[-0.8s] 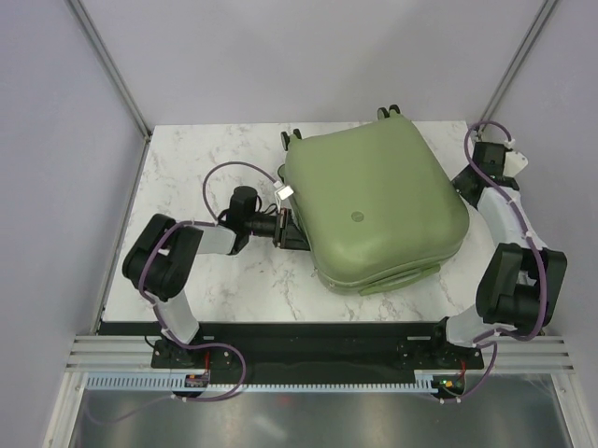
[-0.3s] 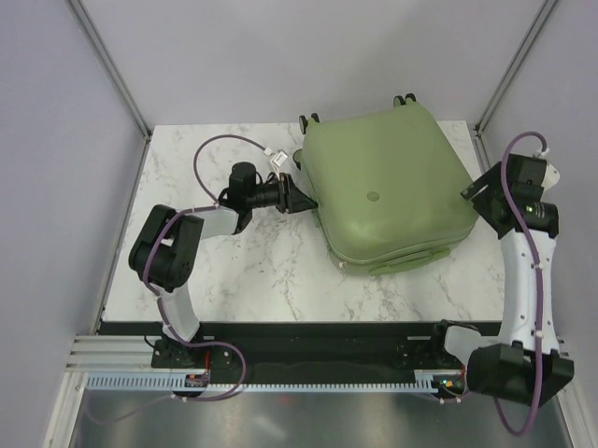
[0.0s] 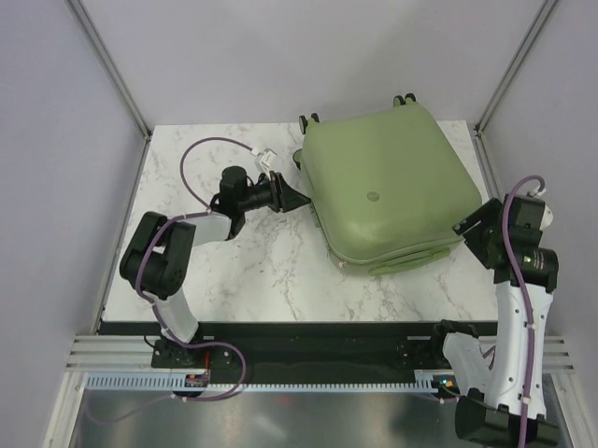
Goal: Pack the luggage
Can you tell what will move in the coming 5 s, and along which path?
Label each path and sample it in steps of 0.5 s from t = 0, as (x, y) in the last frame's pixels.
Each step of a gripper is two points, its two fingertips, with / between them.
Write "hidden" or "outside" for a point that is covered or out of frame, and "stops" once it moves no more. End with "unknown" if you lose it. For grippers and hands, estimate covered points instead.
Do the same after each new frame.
green hard-shell suitcase: (389, 188) (389, 188) (389, 188) (389, 188) (389, 188) (389, 188) (391, 190) (392, 193) (390, 197) (388, 201) (387, 203)
robot's left gripper: (305, 198)/(310, 199) (301, 226)/(306, 230) (321, 245)/(326, 251) (322, 249)/(330, 258) (325, 248)/(333, 257) (333, 255)/(333, 255) (336, 260)/(336, 260) (340, 267)/(340, 267) (342, 279)/(342, 279) (356, 290)/(356, 290) (367, 301)/(367, 301)
robot's right gripper: (455, 225)/(472, 246) (422, 277)/(434, 298) (415, 258)/(424, 280) (408, 261)/(414, 275) (408, 261)/(414, 274) (410, 261)/(414, 270) (415, 265)/(416, 269) (420, 267)/(421, 271) (424, 269)/(425, 273) (430, 269)/(431, 273) (431, 269)/(432, 273)

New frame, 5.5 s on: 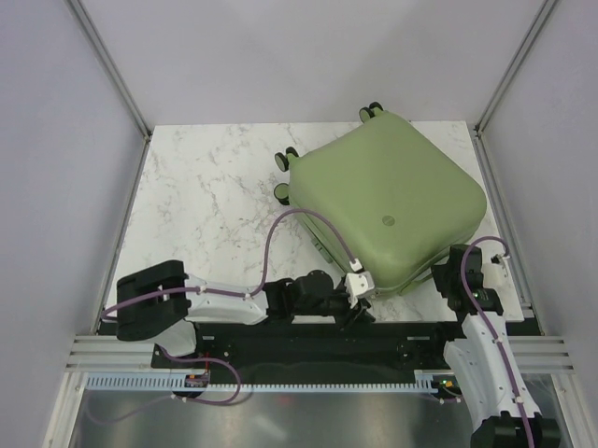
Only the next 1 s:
robot's left gripper: (371, 306)/(375, 317) (313, 281)/(330, 300) (249, 266)/(277, 272)
robot's right gripper: (432, 268)/(433, 272) (431, 265)/(446, 292) (473, 241)/(501, 270)

